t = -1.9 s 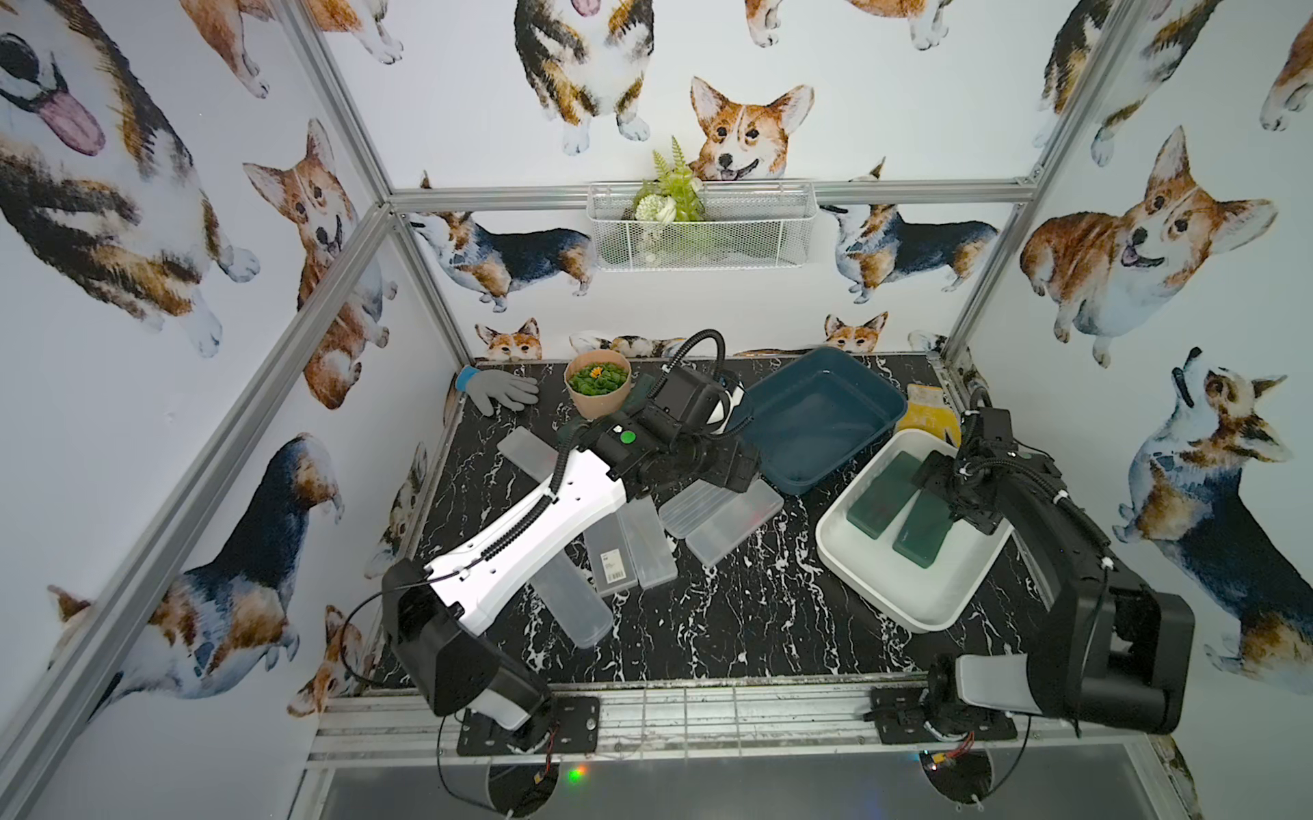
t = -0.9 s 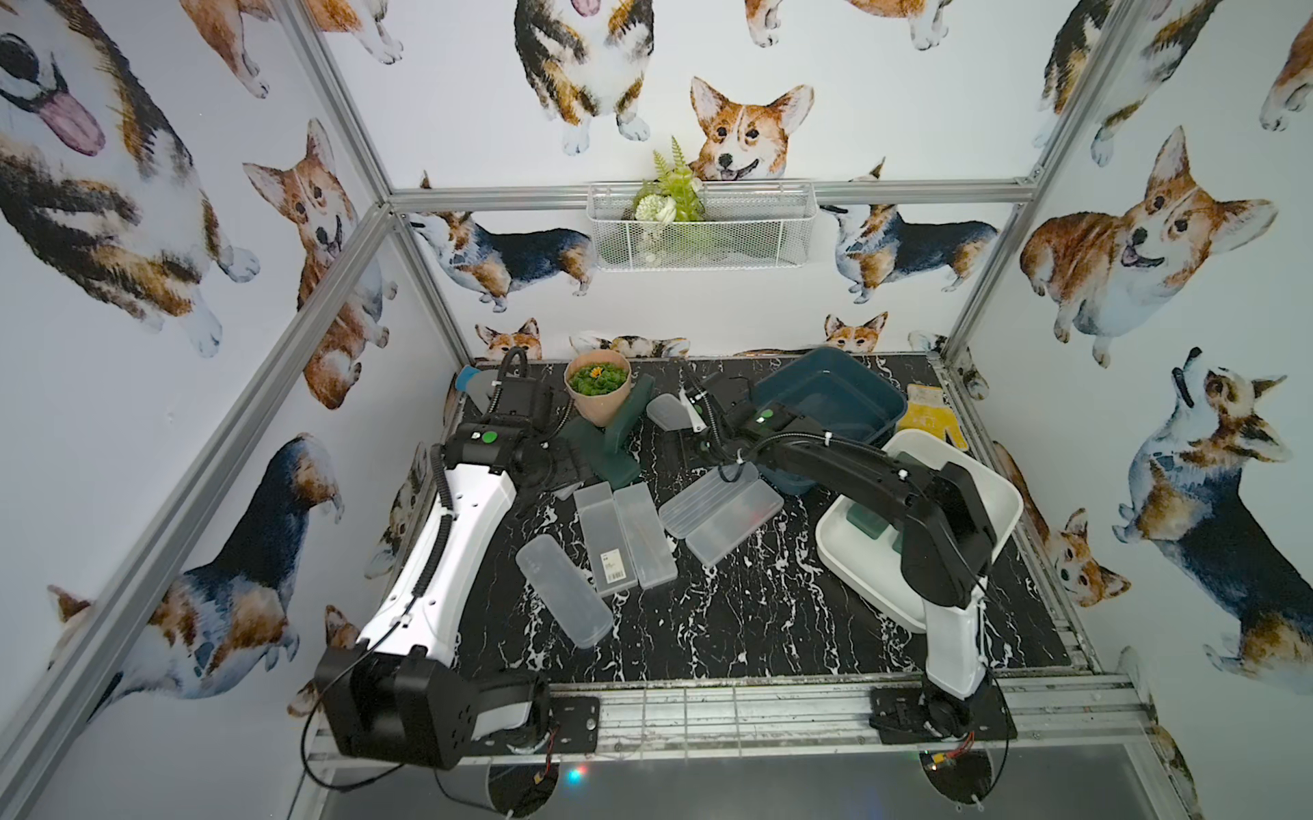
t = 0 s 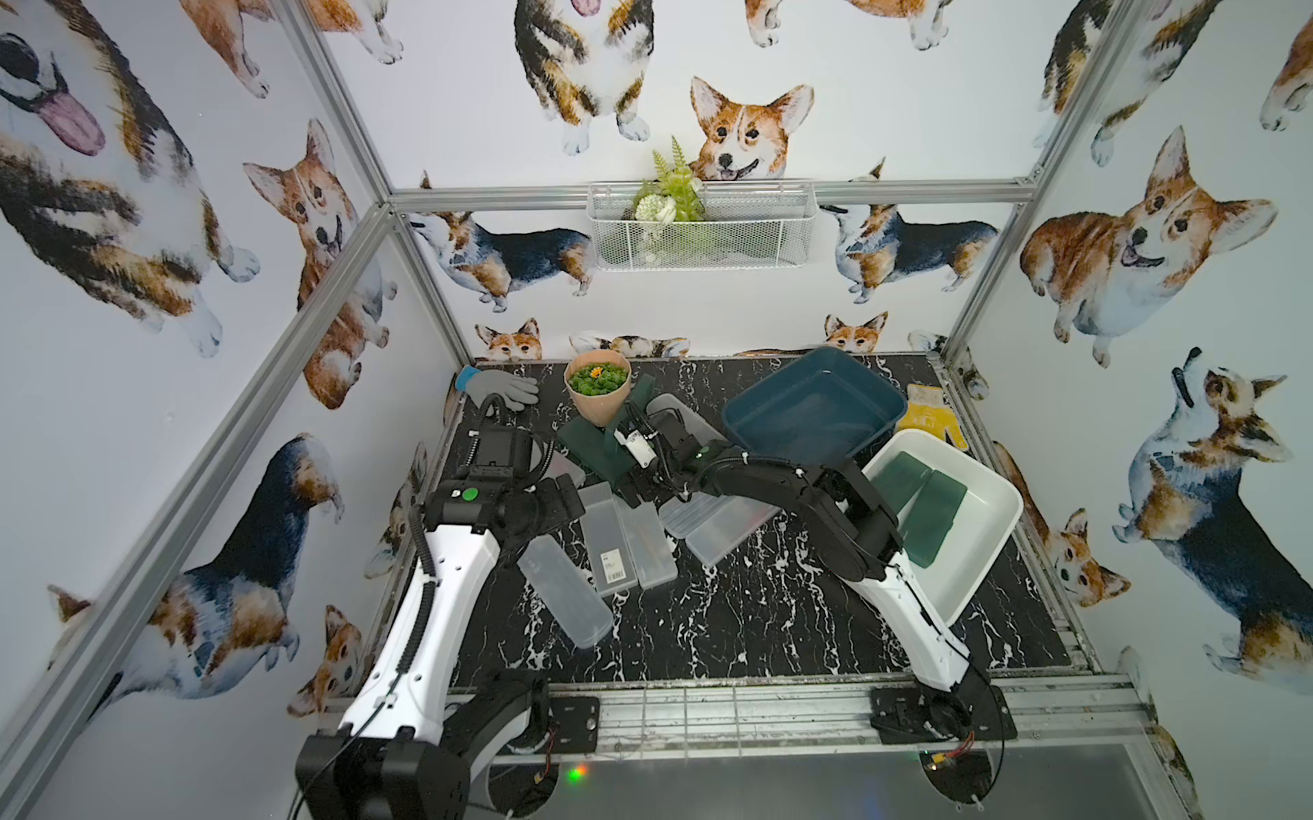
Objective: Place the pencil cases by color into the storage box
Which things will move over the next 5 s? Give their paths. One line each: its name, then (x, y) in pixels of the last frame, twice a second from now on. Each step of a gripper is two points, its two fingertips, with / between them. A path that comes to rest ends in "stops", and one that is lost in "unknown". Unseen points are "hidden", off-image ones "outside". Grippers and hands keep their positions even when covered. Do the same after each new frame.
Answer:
dark green pencil case: (599, 453) (599, 455) (597, 455) (609, 459) (613, 465) (618, 480) (648, 486) (702, 461) (806, 441) (905, 463) (935, 507)
robot's left gripper: (526, 529)/(576, 503) (528, 535)/(578, 509) (532, 532)/(581, 507) (532, 528)/(581, 503) (531, 524)/(580, 499) (530, 517)/(580, 492) (539, 488)/(588, 464) (602, 442)/(651, 429) (667, 425)/(717, 425) (734, 442)/(783, 458) (764, 458)/(810, 481)
robot's right gripper: (616, 489)/(647, 465) (608, 486)/(639, 461) (606, 479)/(634, 459) (618, 484)/(642, 466) (624, 491)/(648, 473) (629, 509)/(654, 489) (658, 521)/(685, 501) (707, 494)/(738, 477) (795, 467)/(831, 465) (891, 483)/(929, 498) (923, 534)/(961, 558)

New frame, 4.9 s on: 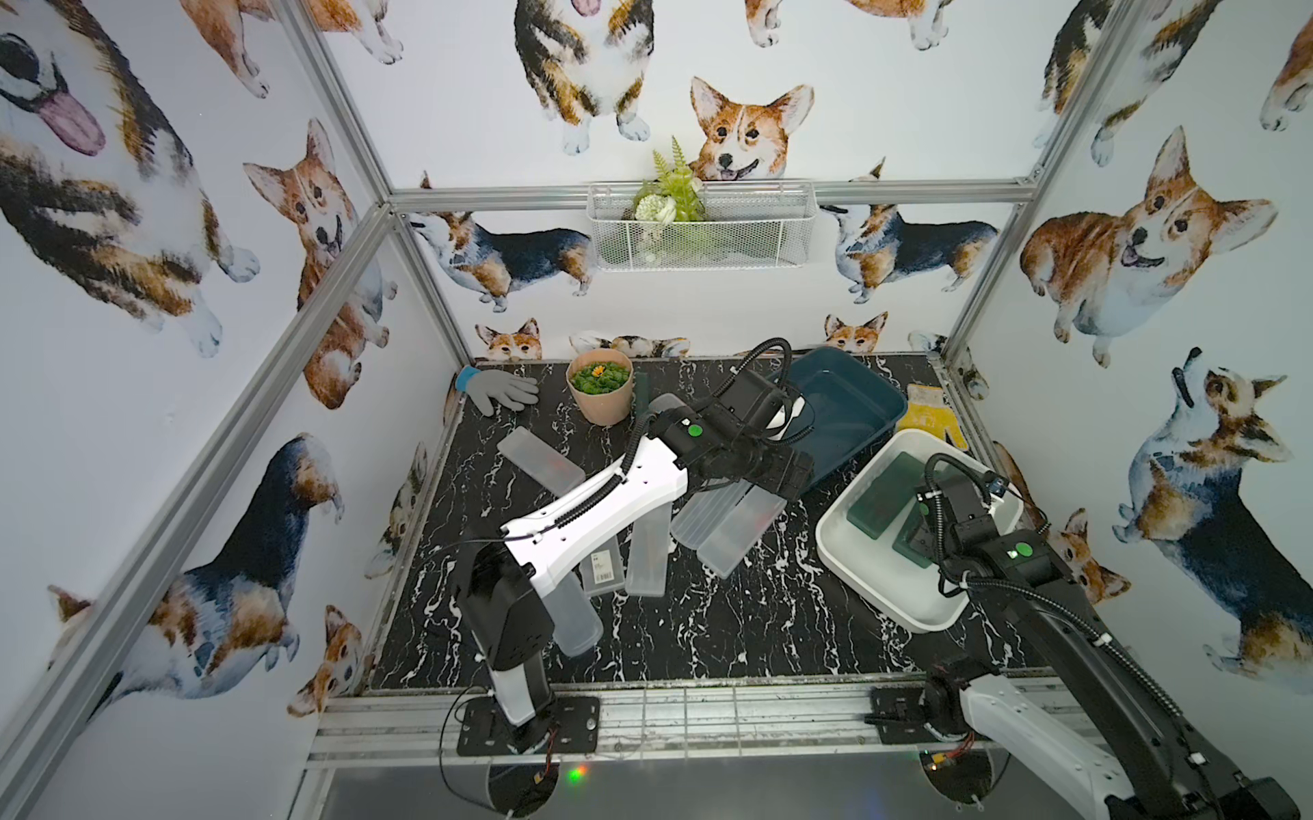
dark green pencil case: (938, 506) (924, 510) (897, 501) (887, 495) (885, 493) (879, 490) stops
robot's left gripper: (763, 456)/(810, 478) (763, 461)/(810, 484) (758, 456)/(805, 479) (744, 457)/(791, 481) (745, 457)/(791, 485) (742, 457)/(788, 484) (717, 439)/(764, 455) (651, 441)/(701, 438) (598, 439)/(648, 422) (577, 470)/(623, 442) (582, 465)/(626, 435)
robot's right gripper: (923, 526)/(961, 549) (919, 540)/(956, 565) (896, 505)/(931, 527) (870, 497)/(903, 516) (861, 503)/(892, 522) (841, 505)/(880, 529) (834, 482)/(877, 509) (797, 438)/(847, 454) (722, 443)/(763, 435) (630, 454)/(668, 439) (630, 441)/(665, 430)

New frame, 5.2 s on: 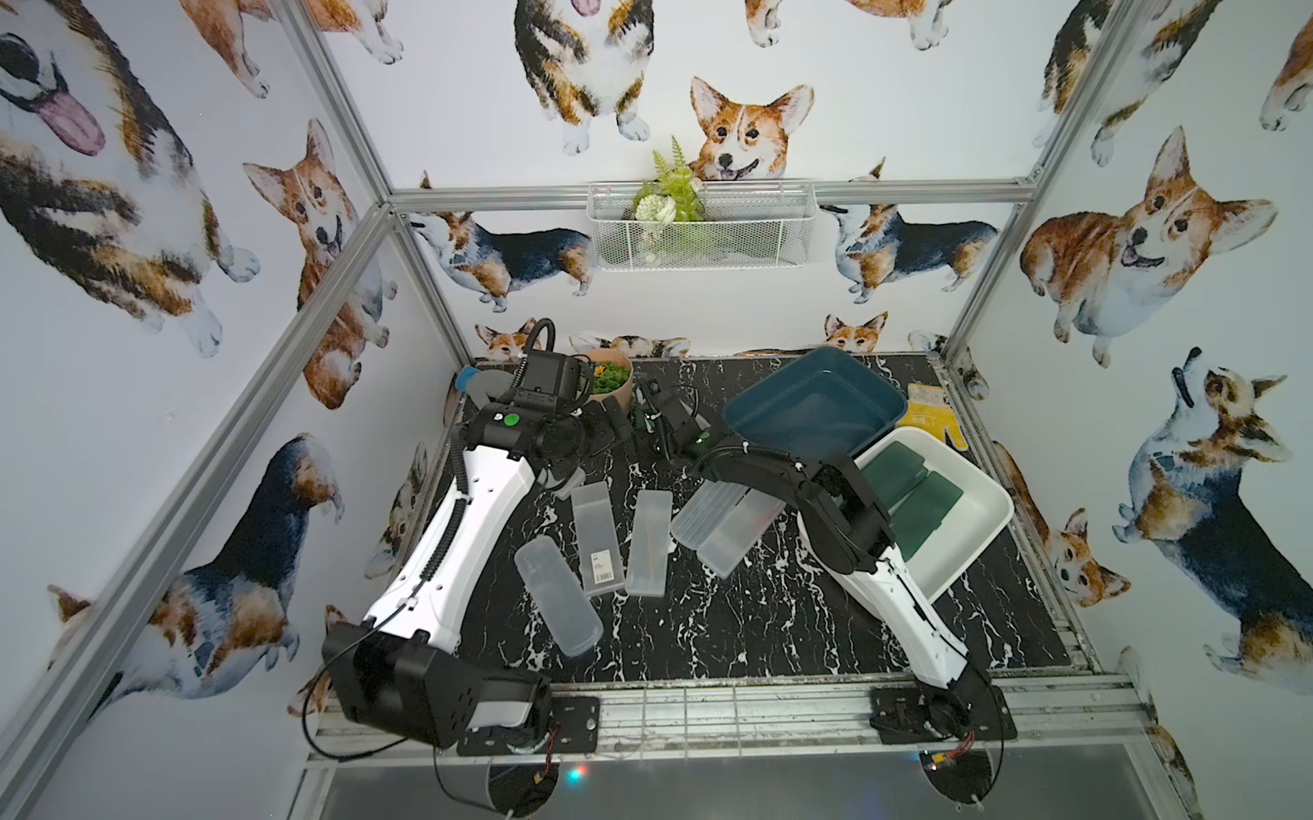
dark green pencil case: (642, 414) (642, 414) (650, 410) (658, 412) (671, 417) (681, 423) (683, 423) (683, 422) (683, 421) (691, 412) (728, 405)
robot's left gripper: (584, 453)/(628, 425) (586, 450)/(629, 422) (580, 436)/(626, 409) (578, 433)/(625, 407) (584, 426)/(629, 400) (625, 426)/(665, 397) (649, 415)/(689, 386) (656, 406)/(692, 379) (662, 401)/(687, 380) (662, 386)/(691, 368) (705, 371)/(739, 363)
robot's right gripper: (626, 439)/(660, 428) (635, 436)/(658, 430) (642, 427)/(653, 425) (657, 427)/(667, 426) (676, 436)/(686, 436) (683, 432)/(692, 433) (690, 434)/(698, 435) (687, 431)/(694, 432) (687, 429)/(696, 430) (680, 429)/(704, 433) (800, 405)/(828, 417)

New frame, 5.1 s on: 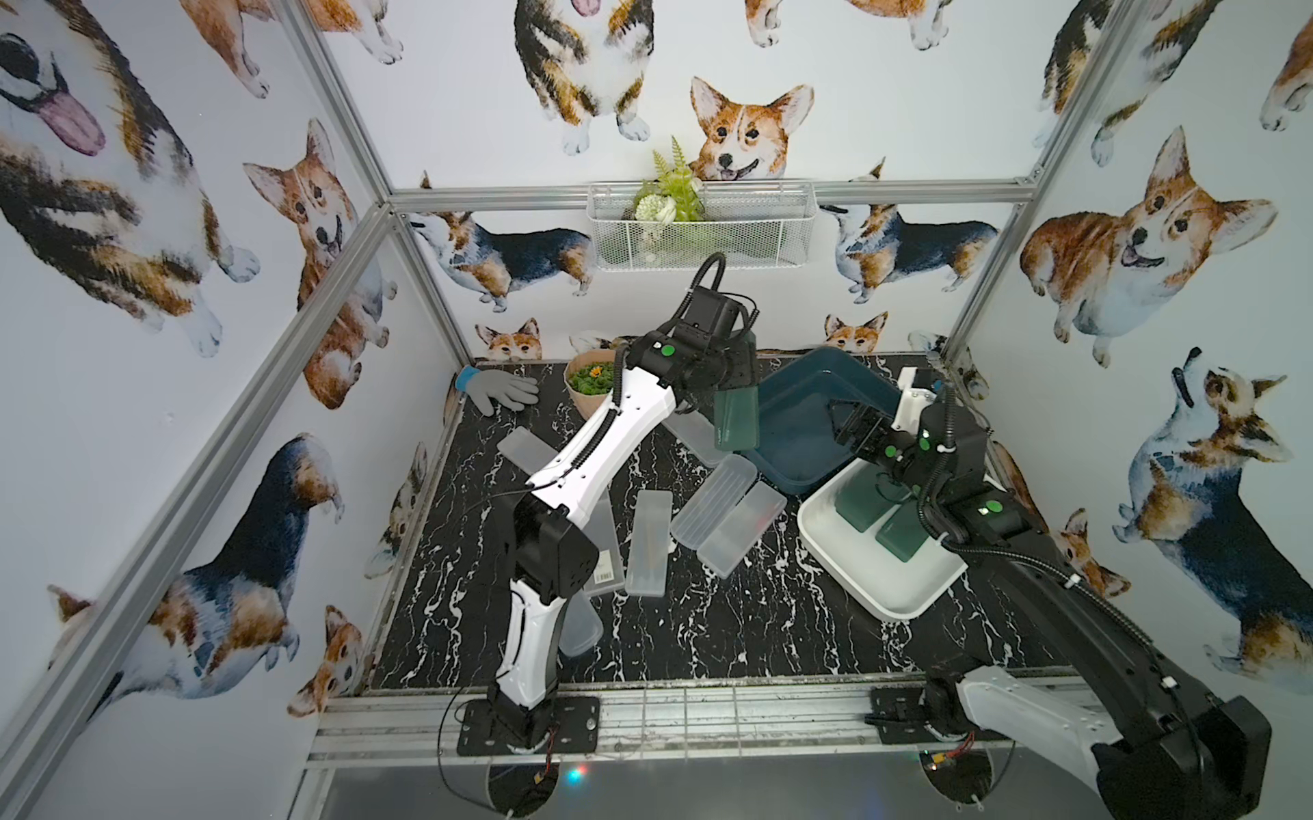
dark green pencil case: (736, 404) (798, 444) (860, 484) (877, 507) (886, 522) (888, 529) stops
robot's left gripper: (723, 373)/(758, 368) (810, 420)/(845, 430) (863, 448)/(897, 464) (885, 467)/(917, 484) (895, 485)/(927, 503) (895, 494)/(926, 512) (892, 496)/(923, 514) (895, 480)/(936, 503) (831, 399)/(875, 408) (746, 403)/(791, 412) (704, 442)/(750, 460)
robot's right gripper: (829, 404)/(859, 419) (918, 453)/(960, 482) (963, 473)/(1009, 506) (962, 478)/(1010, 508) (943, 456)/(988, 476) (932, 448)/(974, 464) (922, 441)/(962, 455) (924, 440)/(963, 454) (930, 426)/(970, 441) (883, 494)/(926, 507) (858, 527)/(902, 544)

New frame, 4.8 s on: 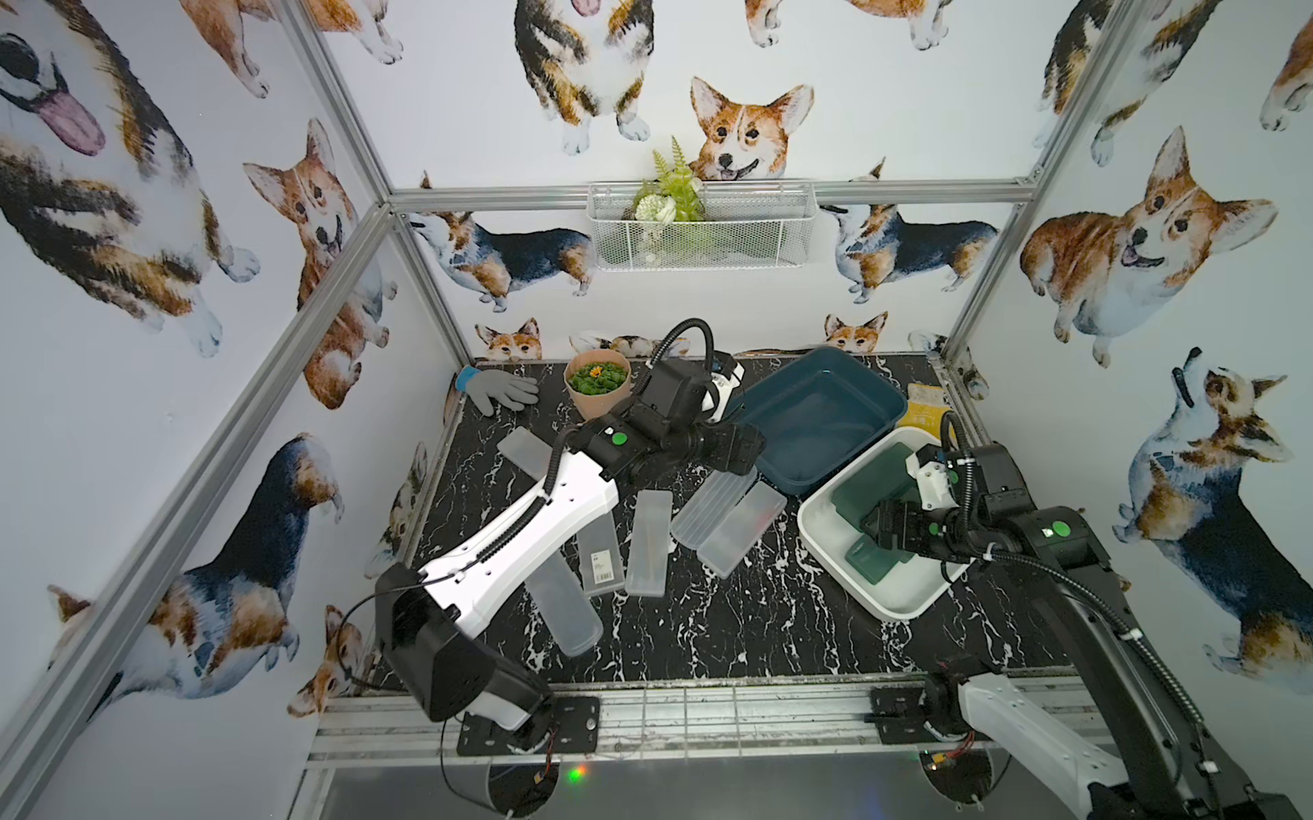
dark green pencil case: (895, 537) (895, 537) (895, 537) (894, 537) (892, 531) (893, 527) (894, 523) (896, 510) (898, 500) stops
robot's left gripper: (718, 427)/(763, 445) (691, 452)/(737, 471) (685, 455)/(732, 470) (687, 454)/(734, 471) (712, 458)/(754, 494) (718, 449)/(760, 486) (724, 448)/(766, 484) (726, 447)/(768, 483) (726, 446)/(770, 479) (690, 432)/(737, 442) (639, 452)/(687, 448)
robot's right gripper: (860, 522)/(903, 532) (857, 536)/(896, 570) (843, 522)/(874, 565) (843, 518)/(868, 563) (839, 527)/(861, 575) (840, 529)/(860, 579) (850, 524)/(868, 577) (861, 503)/(872, 557) (870, 490)/(878, 542) (842, 426)/(869, 473) (762, 437)/(807, 465)

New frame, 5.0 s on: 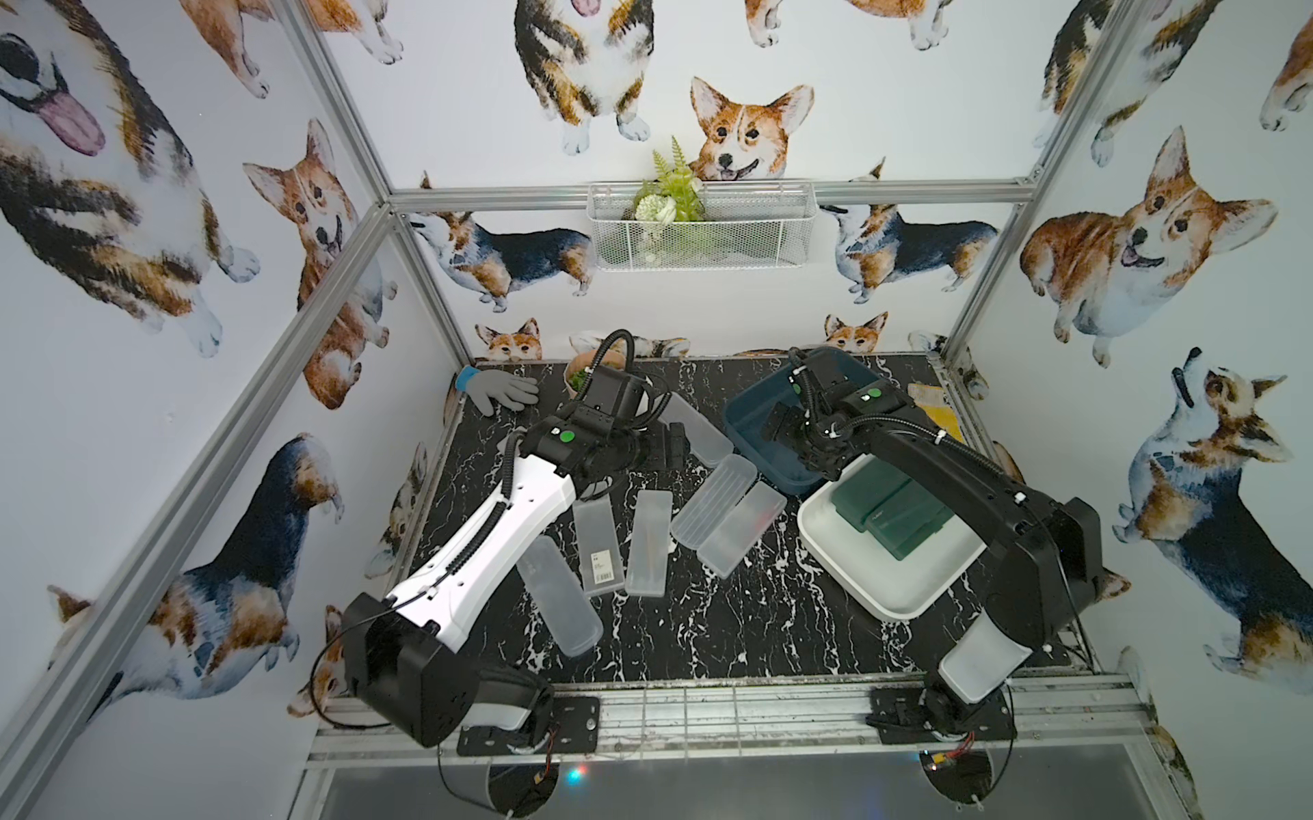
clear pencil case with pink mark: (741, 529) (741, 529) (741, 529) (741, 529) (741, 529) (742, 530) (745, 535) (749, 539) (722, 510) (726, 471) (732, 449)
robot's left gripper: (639, 452)/(687, 448) (604, 496)/(654, 488) (597, 509)/(648, 504) (598, 507)/(649, 504) (604, 504)/(654, 502) (620, 498)/(669, 502) (623, 496)/(673, 501) (625, 496)/(674, 501) (625, 483)/(675, 490) (603, 466)/(654, 463) (601, 455)/(649, 443)
robot's right gripper: (762, 437)/(807, 465) (726, 475)/(774, 498) (735, 505)/(778, 529) (727, 520)/(767, 542) (723, 527)/(763, 548) (720, 524)/(759, 545) (726, 532)/(765, 551) (731, 541)/(768, 556) (701, 517)/(734, 525) (686, 491)/(720, 490) (753, 418)/(786, 420)

